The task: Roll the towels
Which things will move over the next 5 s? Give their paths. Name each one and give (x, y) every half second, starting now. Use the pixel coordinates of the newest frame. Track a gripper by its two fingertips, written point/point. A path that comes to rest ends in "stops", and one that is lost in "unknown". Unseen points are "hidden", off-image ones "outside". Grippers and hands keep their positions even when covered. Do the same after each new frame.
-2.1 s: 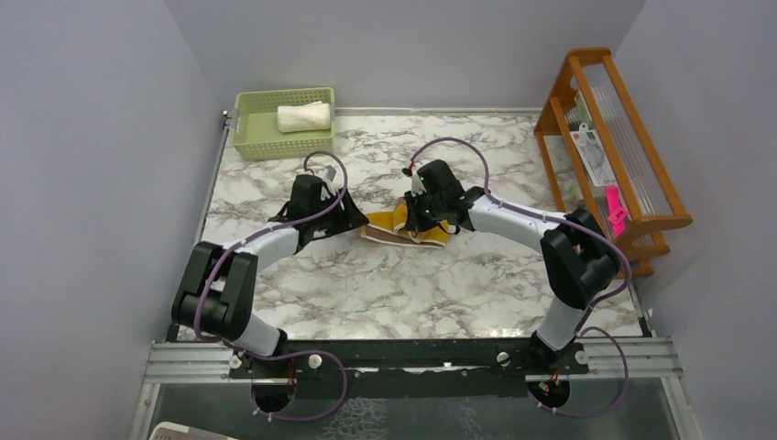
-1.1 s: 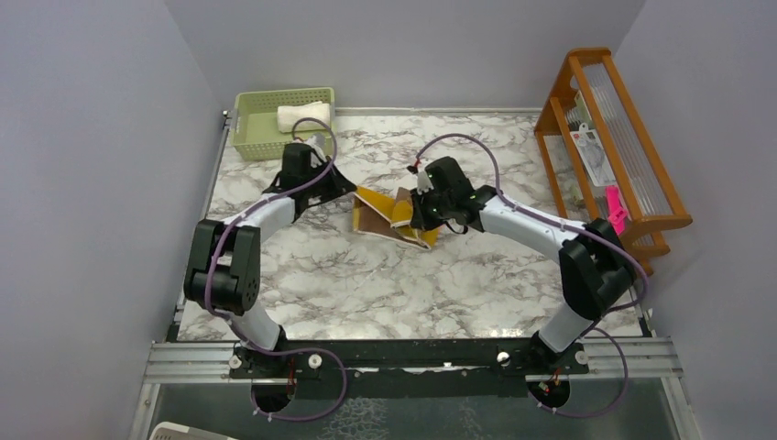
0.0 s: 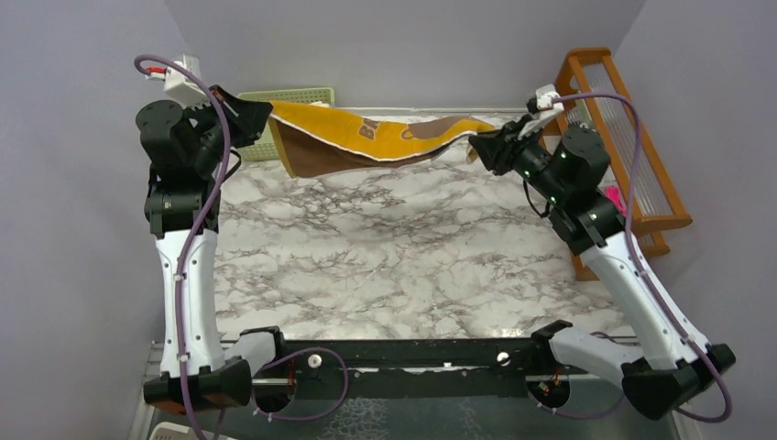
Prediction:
yellow and brown bear towel: (363, 140) (345, 233) (342, 233) (342, 233) (342, 233) (360, 235) (377, 237) (370, 211) (367, 198) (371, 203) (379, 211)
robot's left gripper: (267, 103)/(268, 103) (295, 179)/(296, 179) (287, 178)/(288, 178) (287, 179)/(288, 179) (288, 179)/(289, 179) (278, 169)/(279, 169) (279, 203)/(279, 203) (279, 166)/(288, 159) (289, 189)/(294, 186) (299, 232)/(299, 231) (297, 236)/(301, 233)
robot's right gripper: (470, 137)/(479, 133) (442, 176)/(474, 171) (434, 225)/(456, 219) (422, 251)/(436, 251) (415, 248)/(422, 248) (423, 216)/(424, 216) (441, 227)/(441, 227) (435, 162)/(438, 166) (412, 172)/(418, 172) (439, 215)/(441, 215) (465, 221)/(472, 223)

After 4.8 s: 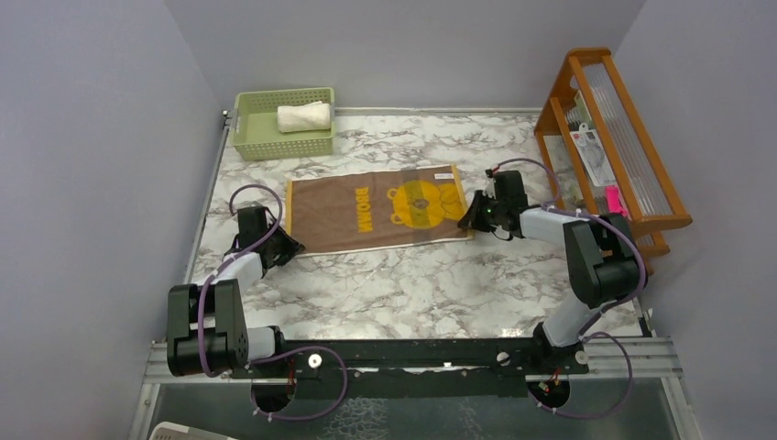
robot's left gripper: (302, 246)/(302, 245) (277, 171)/(290, 165) (283, 190)/(294, 185) (286, 187)/(297, 183) (284, 186)/(297, 183) (280, 186)/(293, 183) (288, 184)/(289, 184) (294, 180)/(295, 180) (285, 148)/(285, 147) (287, 176)/(287, 176) (288, 200)/(289, 200)
robot's right gripper: (461, 224)/(462, 224) (455, 158)/(471, 159) (457, 170)/(475, 168) (457, 171)/(475, 168) (456, 170)/(474, 166) (455, 169)/(472, 164) (456, 167)/(461, 165) (457, 165)/(458, 165) (465, 142)/(466, 142) (476, 175)/(478, 176) (478, 203)/(479, 204)

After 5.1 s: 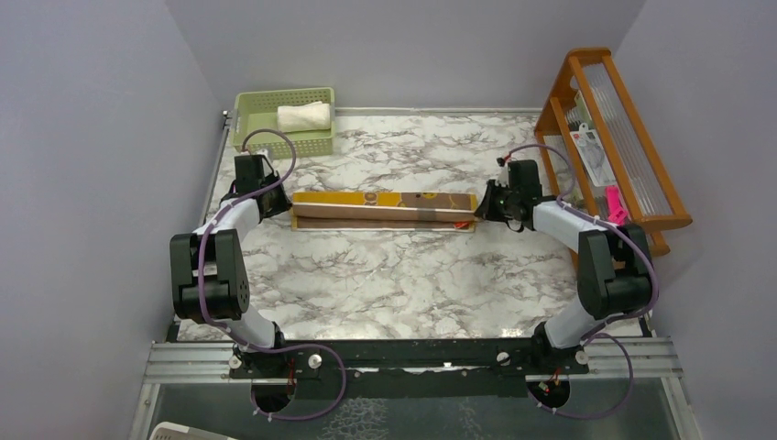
yellow and brown bear towel: (384, 210) (382, 214) (382, 214) (357, 213) (349, 212) (365, 212) (373, 212) (379, 212) stops
robot's left gripper: (288, 204)/(289, 203) (272, 198)/(290, 191) (294, 210)/(303, 206) (290, 215)/(290, 215) (278, 198)/(279, 198) (371, 194)/(372, 194) (392, 202)/(393, 202) (403, 195)/(403, 195) (407, 200)/(422, 195) (362, 169)/(364, 168) (355, 211)/(355, 211)
robot's right gripper: (478, 212)/(480, 213) (478, 198)/(492, 199) (474, 196)/(488, 197) (473, 197)/(487, 198) (473, 198)/(486, 200) (472, 198)/(486, 200) (471, 200)/(484, 202) (468, 203)/(481, 205) (463, 209)/(476, 211) (410, 195)/(418, 192) (402, 211)/(410, 209)

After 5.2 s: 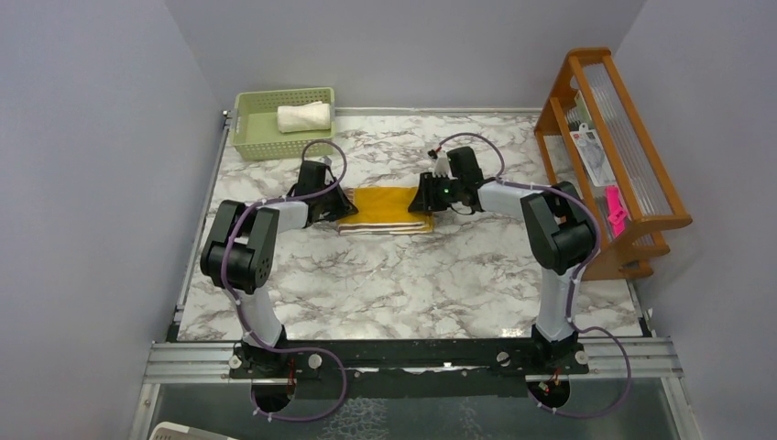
robot's left gripper: (355, 210)/(355, 210) (341, 172)/(351, 169) (349, 189)/(349, 189) (362, 222)/(362, 222) (382, 239)/(382, 239) (379, 207)/(379, 207) (373, 236)/(373, 236) (378, 239)/(378, 239) (376, 226)/(376, 225) (338, 215)/(338, 214) (339, 221)/(339, 220)
robot's right gripper: (410, 210)/(419, 209) (408, 182)/(422, 178) (419, 212)/(420, 212) (417, 203)/(418, 203) (407, 170)/(410, 169) (380, 185)/(381, 184) (392, 246)/(393, 245) (411, 232)/(412, 232) (398, 230)/(403, 223) (378, 264)/(381, 248) (379, 255)/(380, 250)

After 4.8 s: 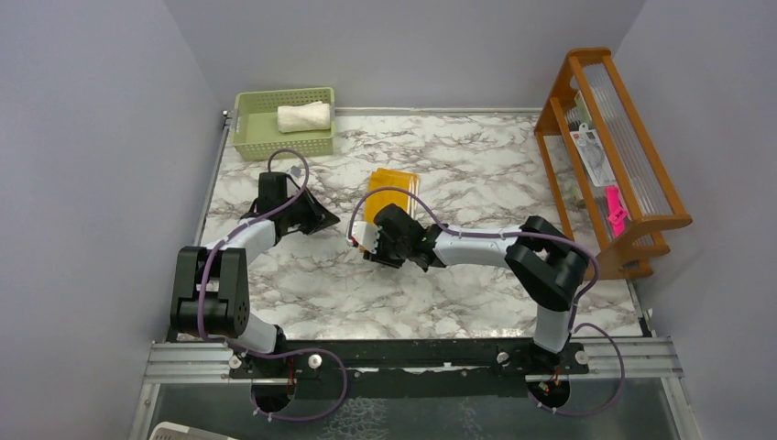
robot's left gripper: (338, 219)/(339, 218) (337, 215)/(337, 215) (345, 207)/(345, 206) (366, 212)/(366, 212) (376, 223)/(376, 222) (370, 232)/(370, 232) (369, 216)/(370, 216) (366, 214)/(366, 214) (383, 244)/(383, 243) (377, 253)/(377, 253) (365, 249)/(365, 249)
robot's right gripper: (381, 259)/(382, 249) (375, 252)/(375, 250) (378, 241)/(378, 240) (377, 237)/(378, 237) (378, 240)/(379, 240) (378, 242)/(379, 243) (382, 248)/(382, 248) (387, 247)/(389, 246) (396, 256)/(396, 256) (411, 253)/(411, 253) (411, 249)/(413, 248)

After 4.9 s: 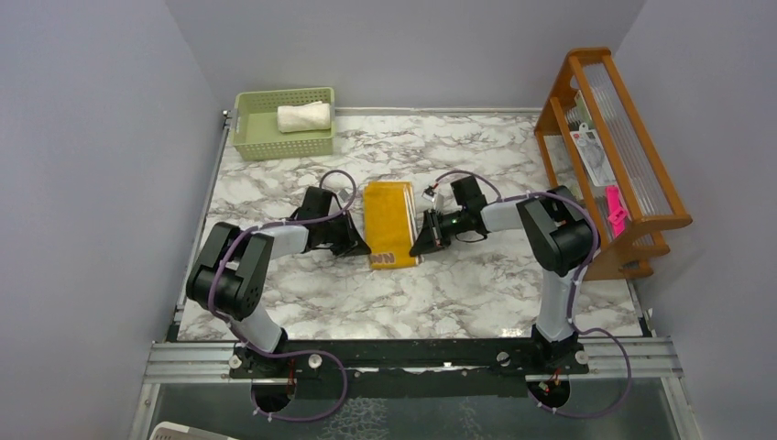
robot's left gripper: (369, 250)/(369, 250) (356, 238)/(356, 238) (343, 232)/(344, 232) (342, 233)/(343, 232) (345, 214)/(345, 214) (351, 215)/(351, 215) (355, 224)/(355, 224) (378, 214)/(379, 214) (377, 235)/(377, 235) (379, 231)/(380, 231) (376, 252)/(377, 252)
robot's right gripper: (411, 252)/(412, 252) (395, 241)/(400, 226) (399, 262)/(398, 247) (395, 254)/(394, 251) (384, 251)/(384, 250) (369, 253)/(370, 252) (375, 249)/(376, 249) (379, 253)/(380, 253) stops

